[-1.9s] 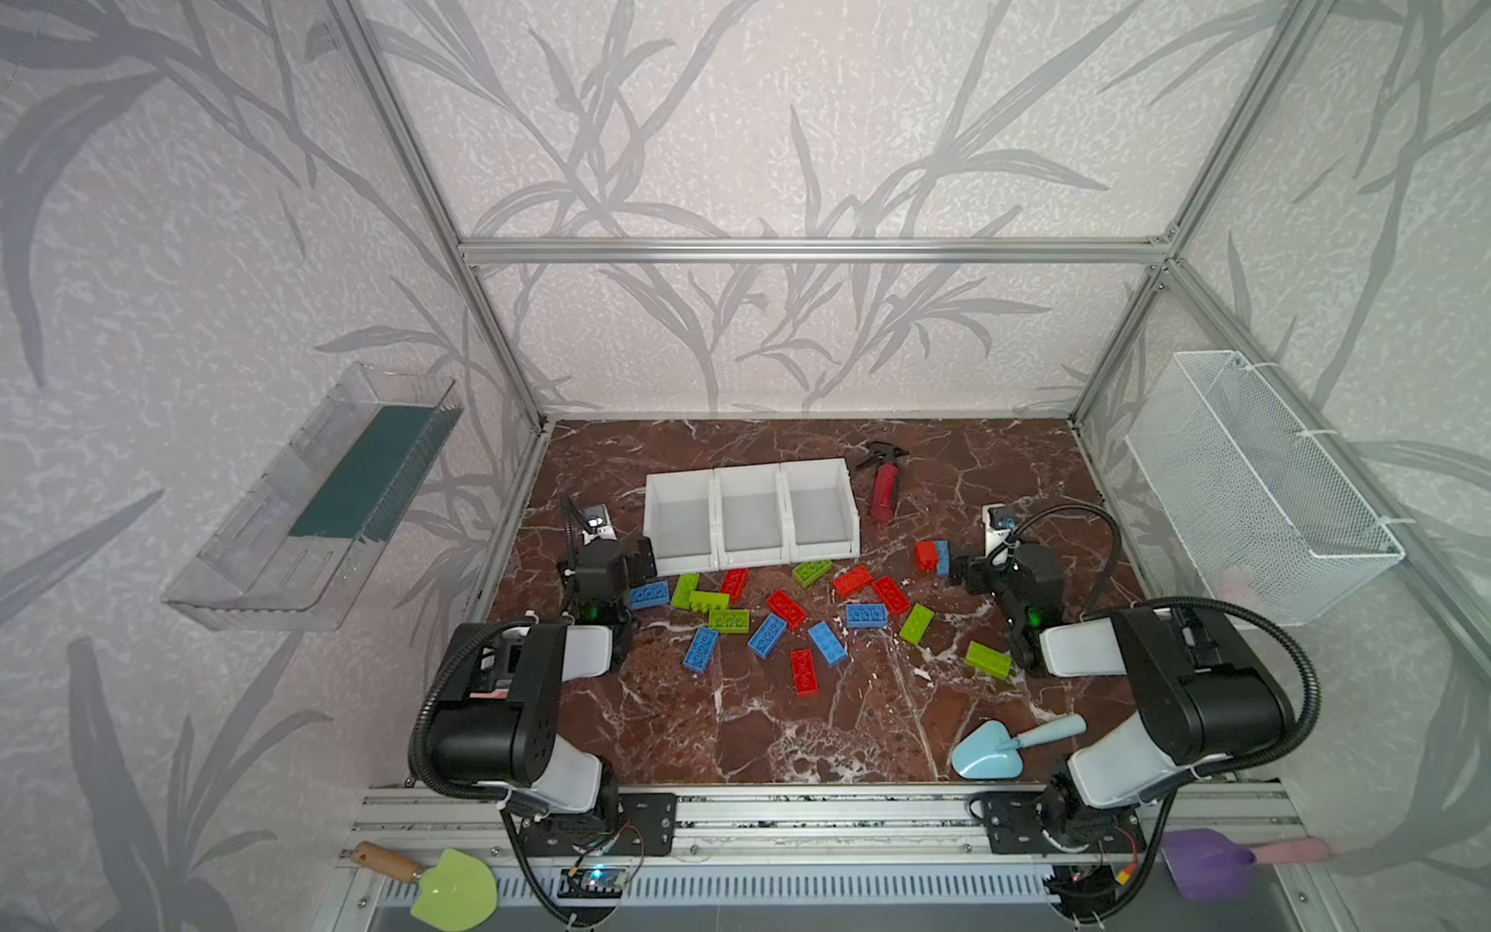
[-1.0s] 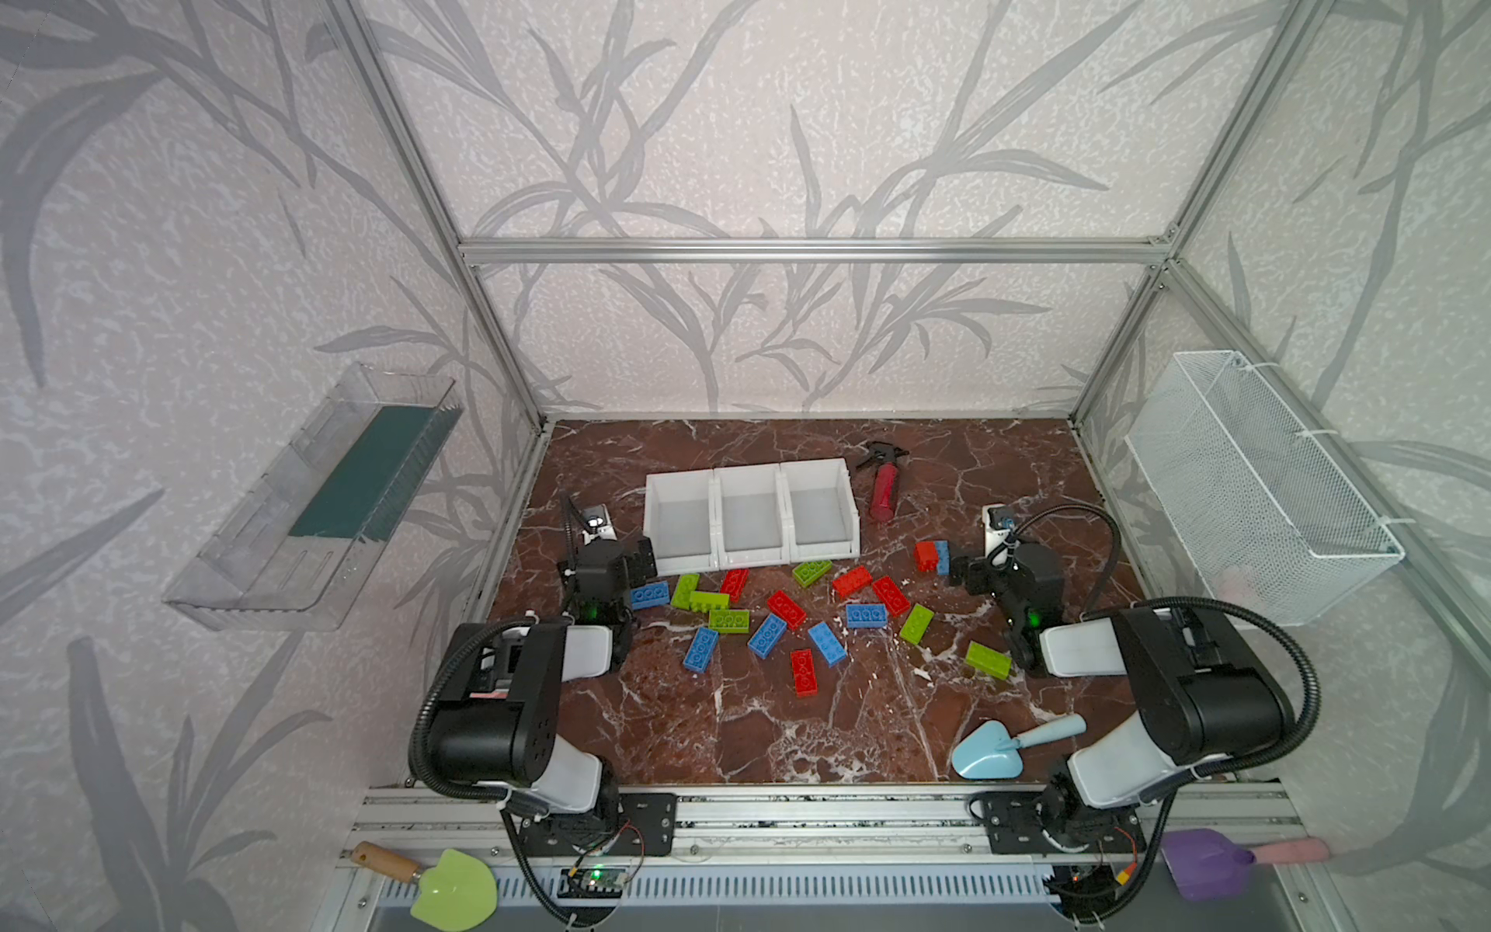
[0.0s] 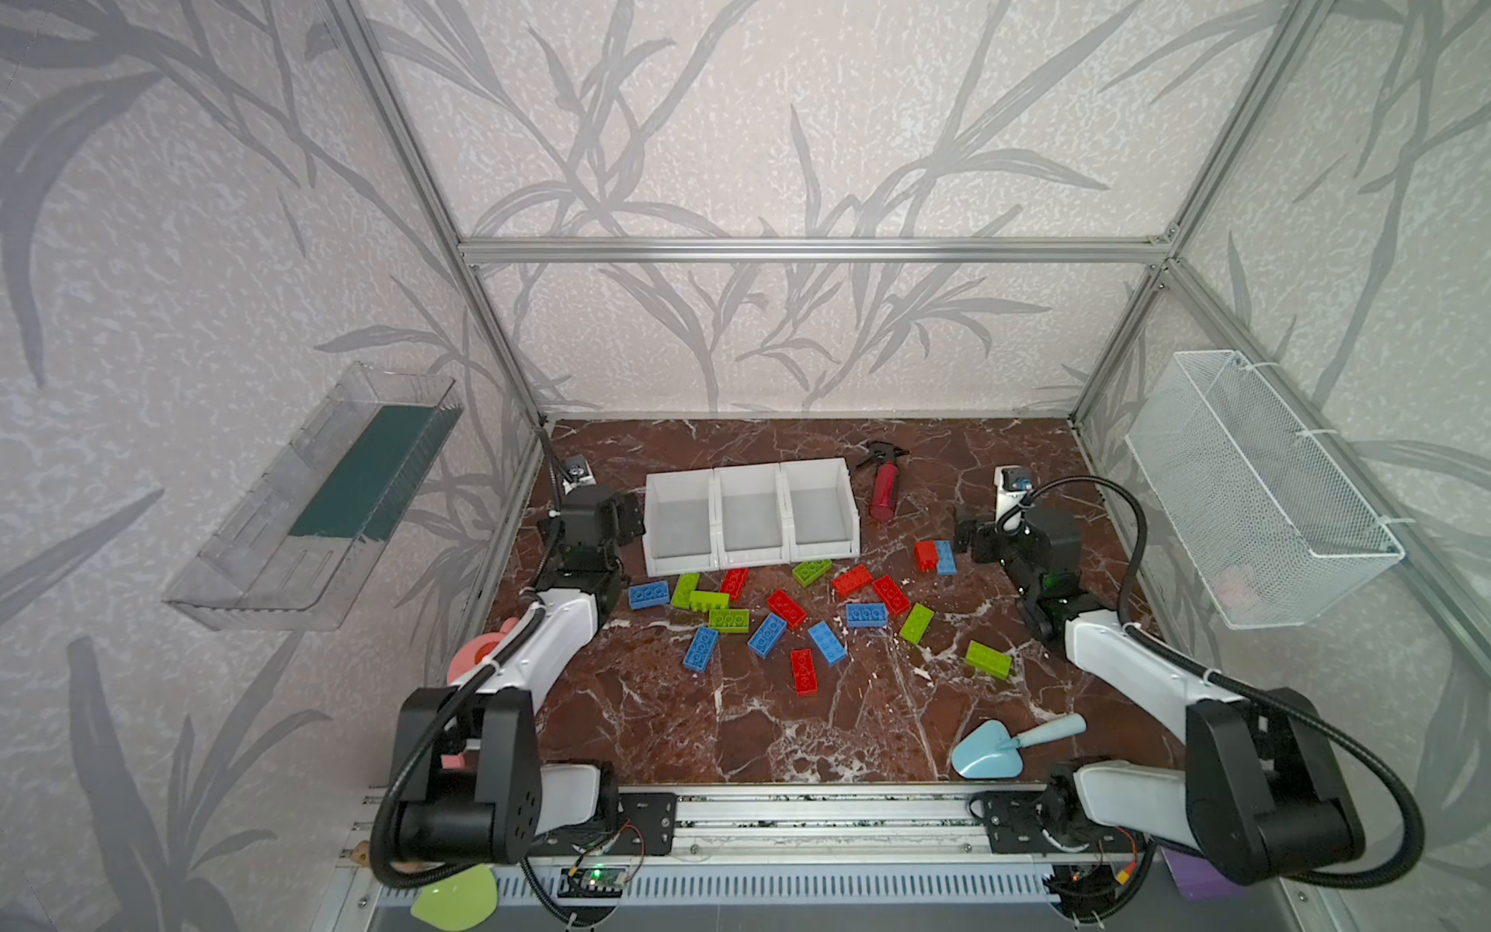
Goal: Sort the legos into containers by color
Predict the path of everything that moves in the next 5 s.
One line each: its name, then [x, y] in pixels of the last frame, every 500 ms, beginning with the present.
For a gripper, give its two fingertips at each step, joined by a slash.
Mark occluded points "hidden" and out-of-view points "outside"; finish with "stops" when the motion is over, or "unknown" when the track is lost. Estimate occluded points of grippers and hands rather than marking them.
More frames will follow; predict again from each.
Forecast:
small red lego brick: [925, 552] [925, 552] [925, 553] [925, 557] hidden hidden hidden [822, 522] [826, 513] stops
robot's left gripper: [557, 513]/[619, 497] [580, 543]/[643, 518] [597, 581]/[657, 563] [608, 586]/[667, 571] [609, 587]/[669, 572] [609, 587]/[669, 572] [610, 588]/[672, 573] [620, 590]/[681, 577] [633, 589]/[696, 582] [686, 585]/[729, 588] [715, 583]/[759, 589]
robot's right gripper: [954, 509]/[1013, 504] [937, 547]/[979, 545] [917, 555]/[954, 552] [911, 553]/[937, 551] [912, 559]/[933, 557] [898, 544]/[916, 540] [843, 498]/[862, 493] [812, 498]/[835, 492] [811, 507]/[851, 493] [866, 568]/[915, 551] [888, 591]/[930, 579]

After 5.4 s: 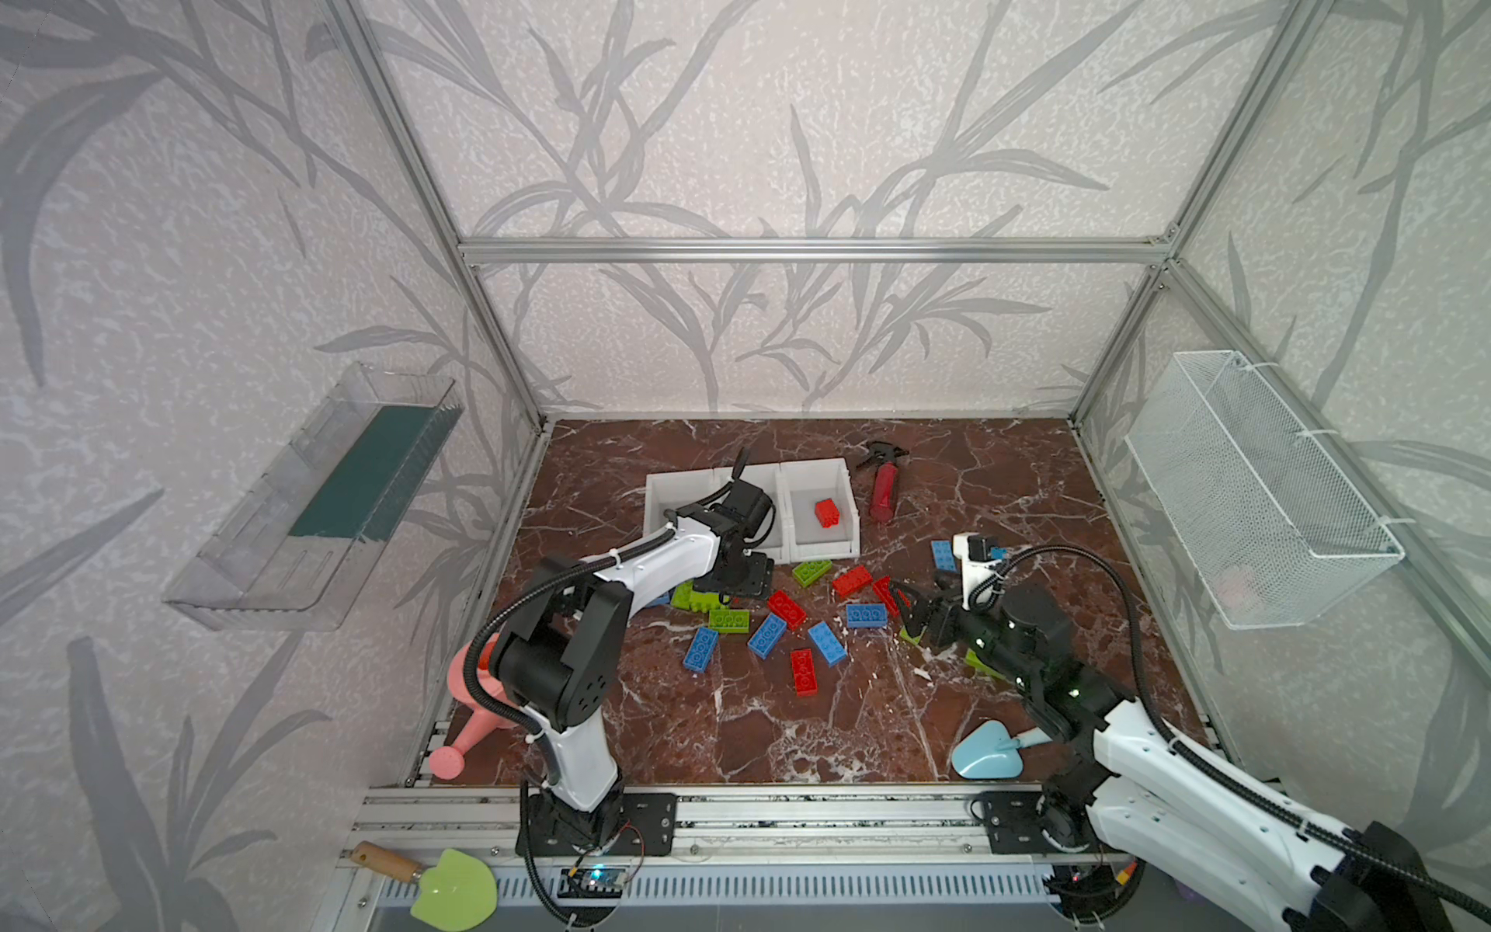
long red lego brick: [734, 582] [735, 586] [736, 589] hidden hidden [822, 517] [825, 526] stops
robot's left gripper: [719, 582]/[762, 589] [729, 578]/[763, 584] [734, 585]/[753, 588] [745, 572]/[763, 576] [782, 519]/[800, 522] [820, 493]/[836, 496] [806, 500]/[835, 505] [778, 496]/[819, 500] [695, 537]/[746, 543] [649, 602]/[700, 611] [652, 605]/[702, 616]

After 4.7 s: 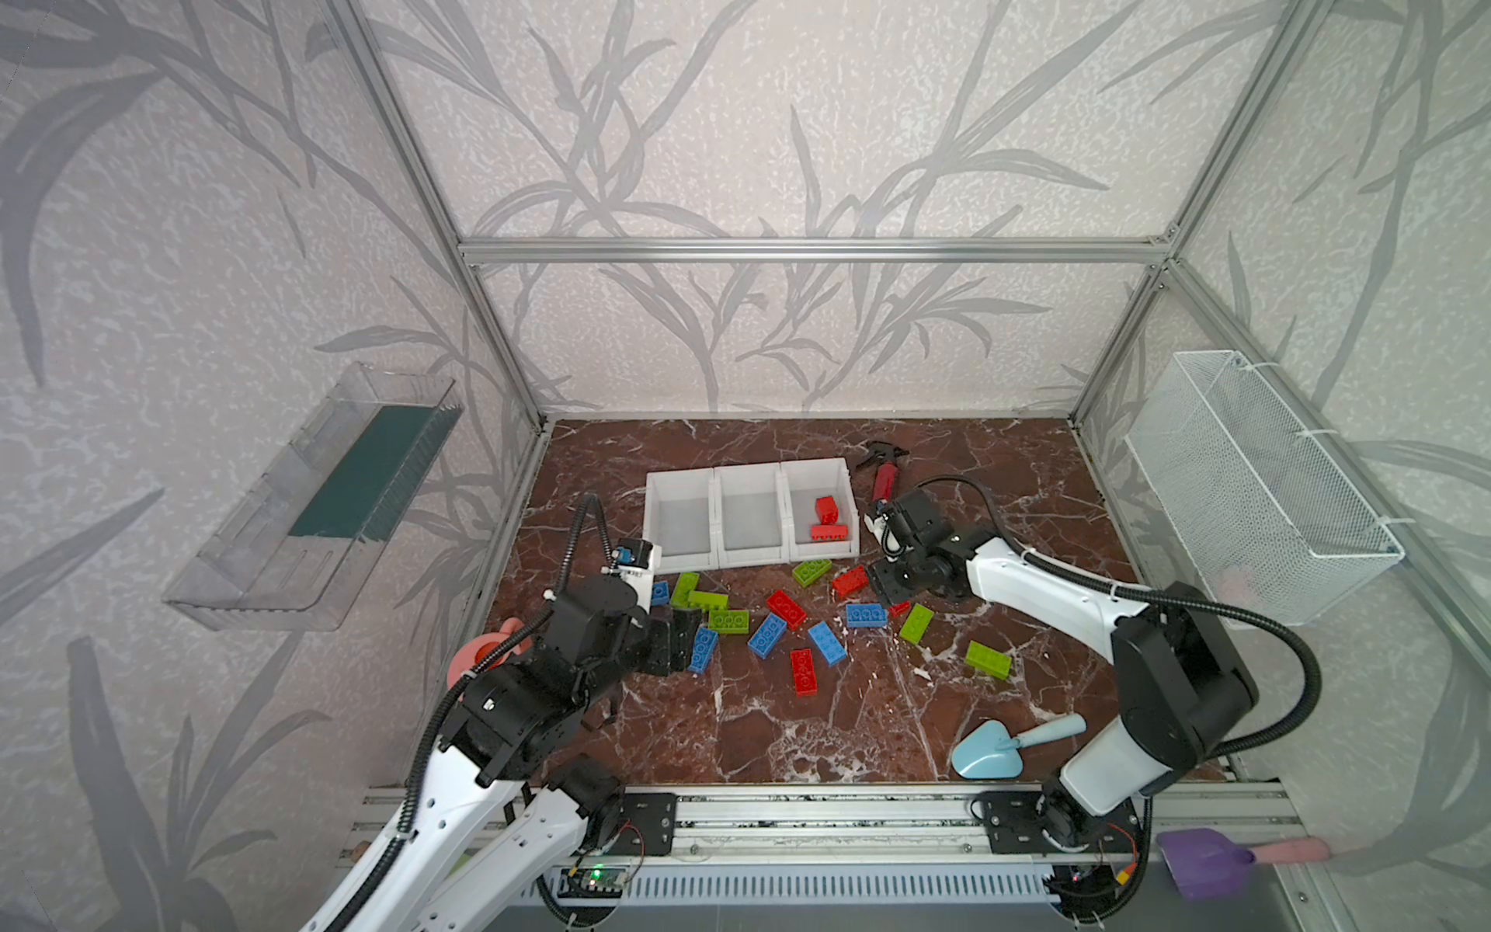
long red lego brick: [890, 594] [892, 599] [894, 599] [886, 585] [859, 552] [832, 519] [814, 499] stops
robot's left gripper: [650, 605]/[701, 615] [653, 606]/[703, 617] [655, 606]/[705, 617] [654, 606]/[704, 617] [652, 606]/[702, 617] [653, 607]/[703, 619] [655, 607]/[704, 619] [657, 609]/[714, 624] [673, 597]/[730, 613] [704, 590]/[757, 607] [745, 583]/[788, 606]
robot's right gripper: [872, 587]/[907, 569] [879, 598]/[911, 584] [882, 593]/[899, 586] [886, 571]/[904, 565] [852, 512]/[870, 507] [803, 483]/[820, 479] [790, 489]/[815, 483] [802, 506]/[834, 496] [850, 573]/[892, 558] [863, 617]/[904, 607] [879, 613]/[920, 606]

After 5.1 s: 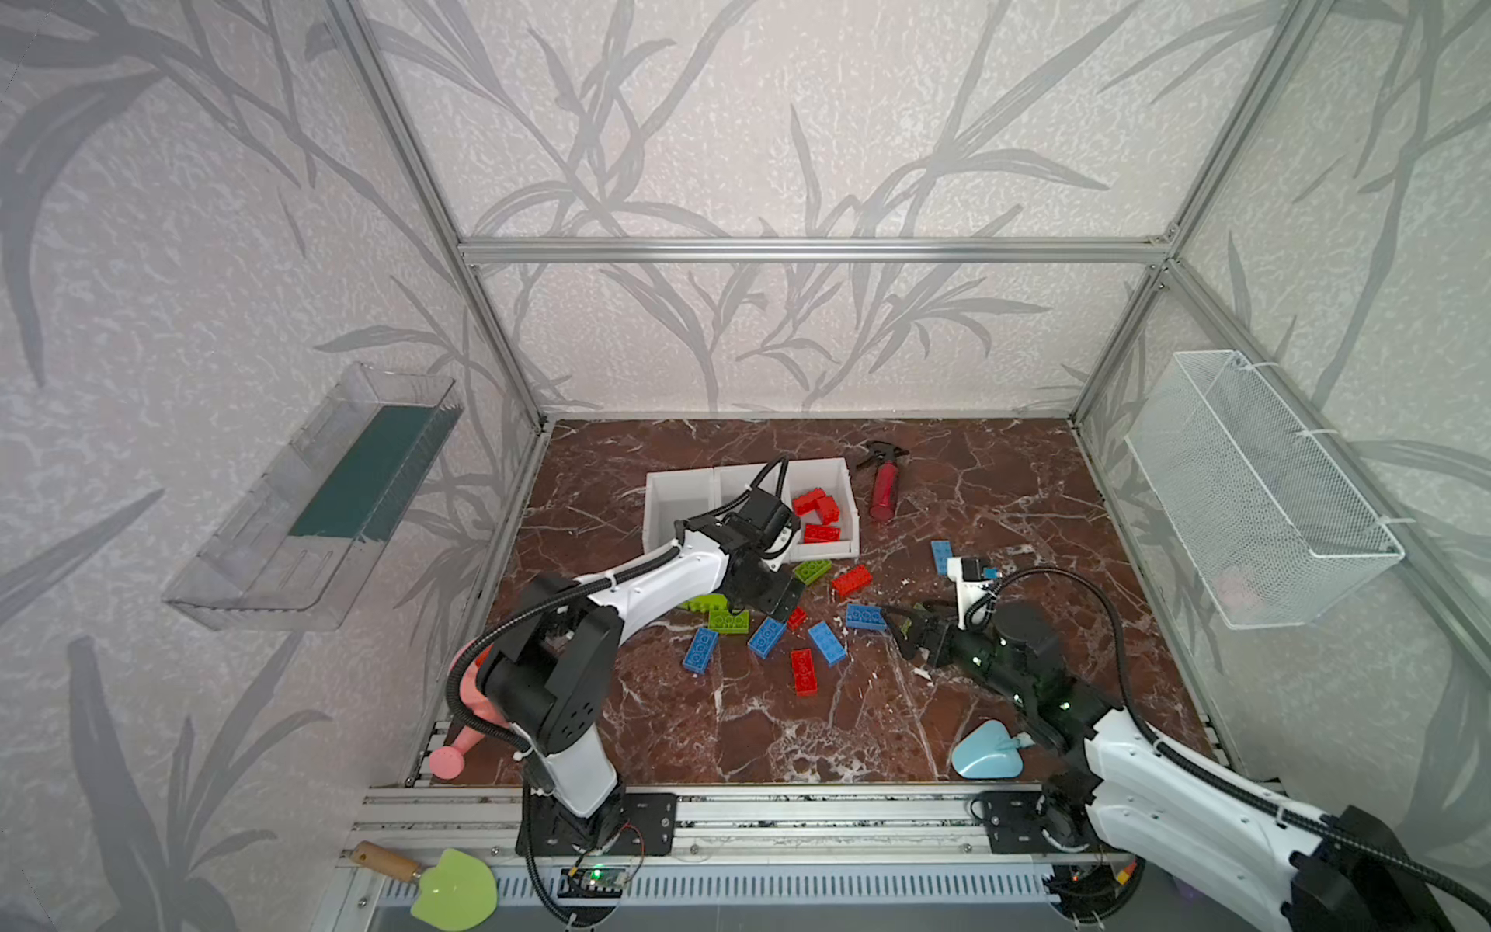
long red lego brick: [785, 608] hidden hidden hidden hidden hidden hidden [819, 512] stops
robot's left gripper: [752, 584]/[794, 608] [777, 588]/[814, 615] [777, 593]/[810, 620] [778, 595]/[804, 616] [788, 564]/[815, 586] [816, 517]/[842, 538] [817, 484]/[843, 502] [813, 481]/[842, 500] [807, 478]/[839, 498] [771, 475]/[814, 494] [657, 506]/[727, 514]
robot's right gripper: [883, 610]/[924, 603] [890, 605]/[933, 600] [889, 606]/[932, 602] [889, 606]/[932, 602] [889, 608]/[932, 604] [889, 608]/[932, 604] [889, 607]/[932, 603] [889, 608]/[932, 604] [889, 608]/[932, 603] [851, 616]/[898, 603] [806, 668]/[861, 645]

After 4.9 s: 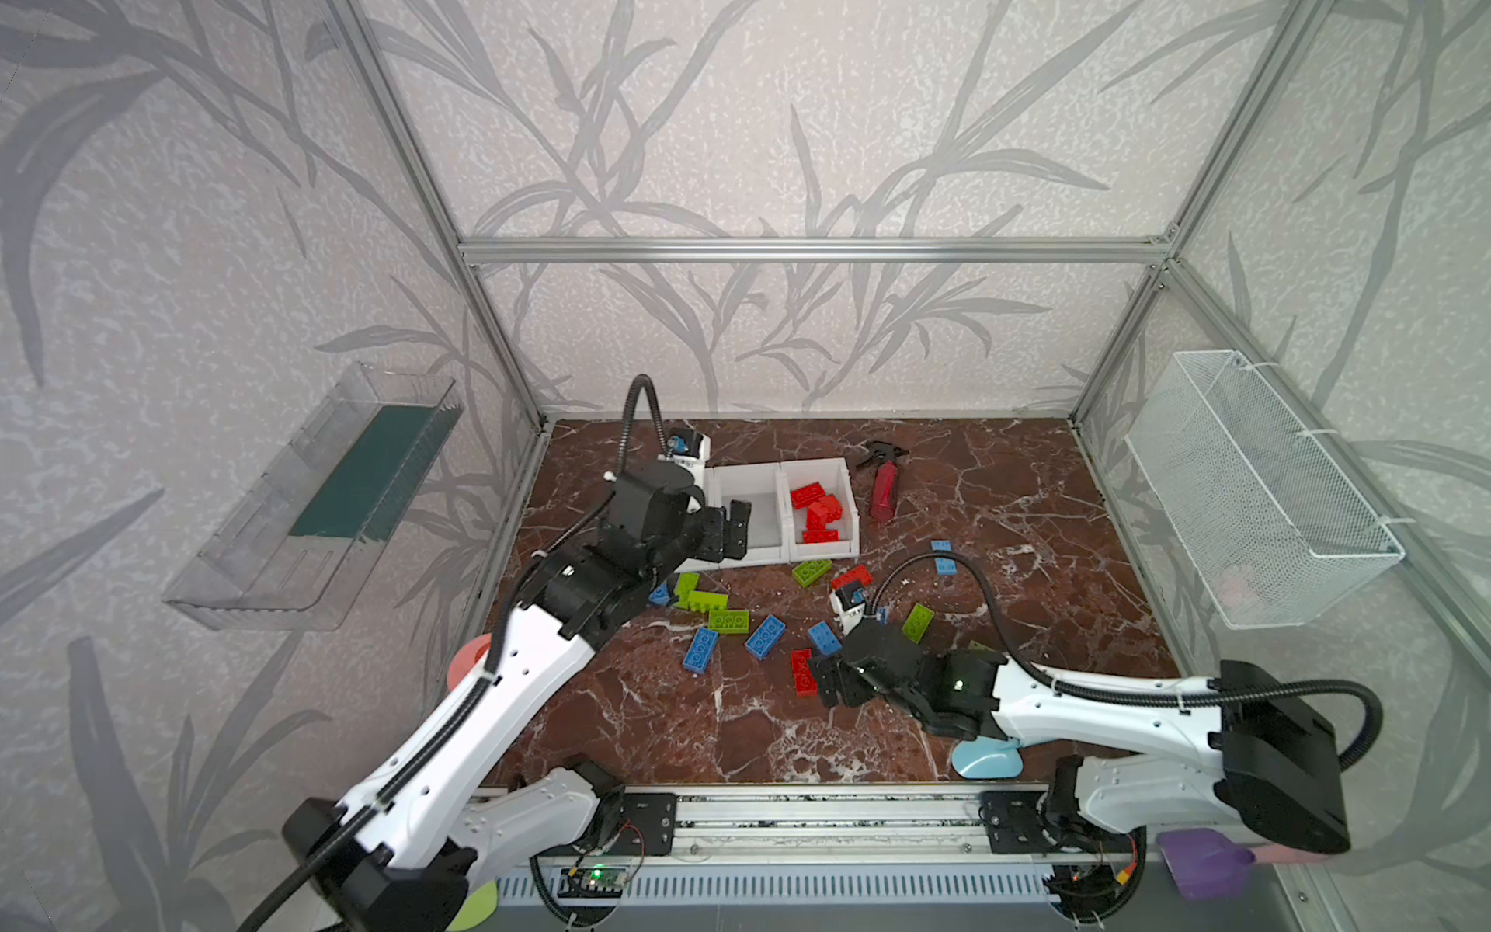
long red lego brick: [804, 671] hidden hidden hidden hidden hidden hidden [822, 501] [811, 513] stops
robot's left gripper: [682, 496]/[748, 507] [611, 570]/[683, 577] [613, 579]/[684, 588] [616, 582]/[686, 592] [617, 583]/[687, 593] [623, 584]/[692, 595] [628, 585]/[697, 597] [633, 586]/[700, 599] [648, 590]/[711, 604] [705, 572]/[757, 590] [774, 556]/[812, 576]
robot's right gripper: [811, 661]/[865, 637] [793, 670]/[839, 655] [782, 674]/[818, 663] [785, 676]/[805, 669] [785, 640]/[805, 634] [810, 549]/[829, 546] [796, 512]/[814, 510] [807, 484]/[833, 483] [814, 498]/[851, 495] [878, 566]/[921, 563] [926, 603]/[963, 608]

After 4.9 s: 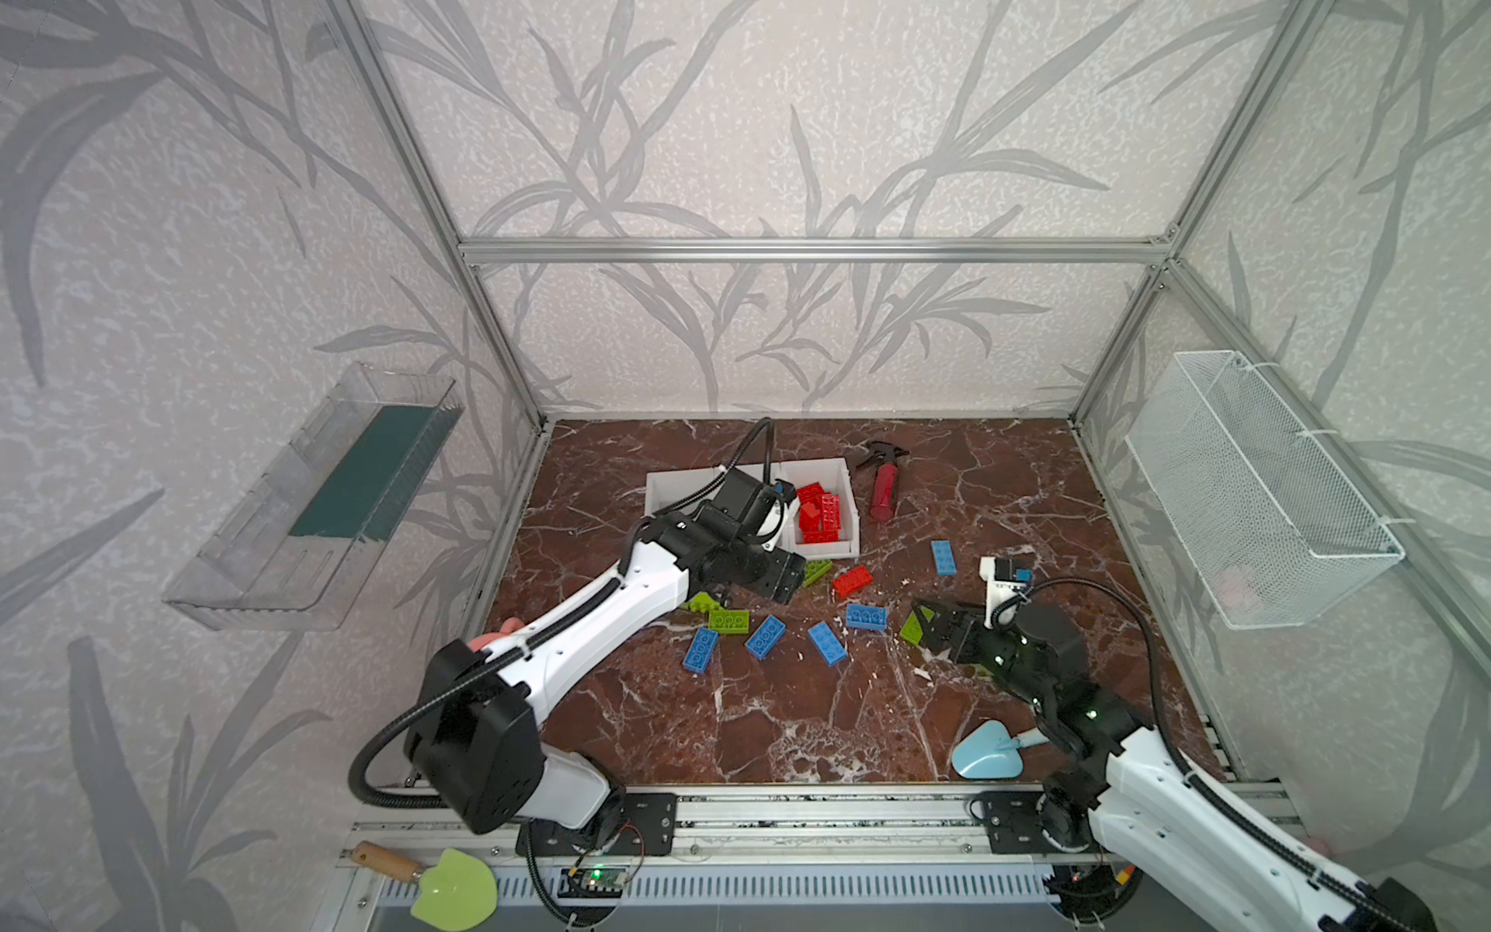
long red lego brick: [850, 580] [850, 580] hidden hidden hidden [862, 536] [833, 519] stops
robot's left gripper: [759, 559]/[802, 580] [817, 573]/[847, 595] [836, 567]/[864, 589] [843, 571]/[866, 590] [851, 577]/[864, 587] [850, 535]/[865, 545] [810, 485]/[826, 490] [795, 492]/[825, 500] [768, 477]/[808, 484] [674, 517]/[726, 525] [637, 587]/[689, 596]
robot's right gripper: [915, 602]/[954, 605] [958, 592]/[994, 597] [953, 596]/[991, 602] [947, 598]/[986, 602] [942, 600]/[983, 603] [937, 600]/[980, 602] [932, 601]/[975, 603] [927, 601]/[973, 600] [884, 600]/[932, 595] [822, 589]/[879, 576] [796, 583]/[855, 581]

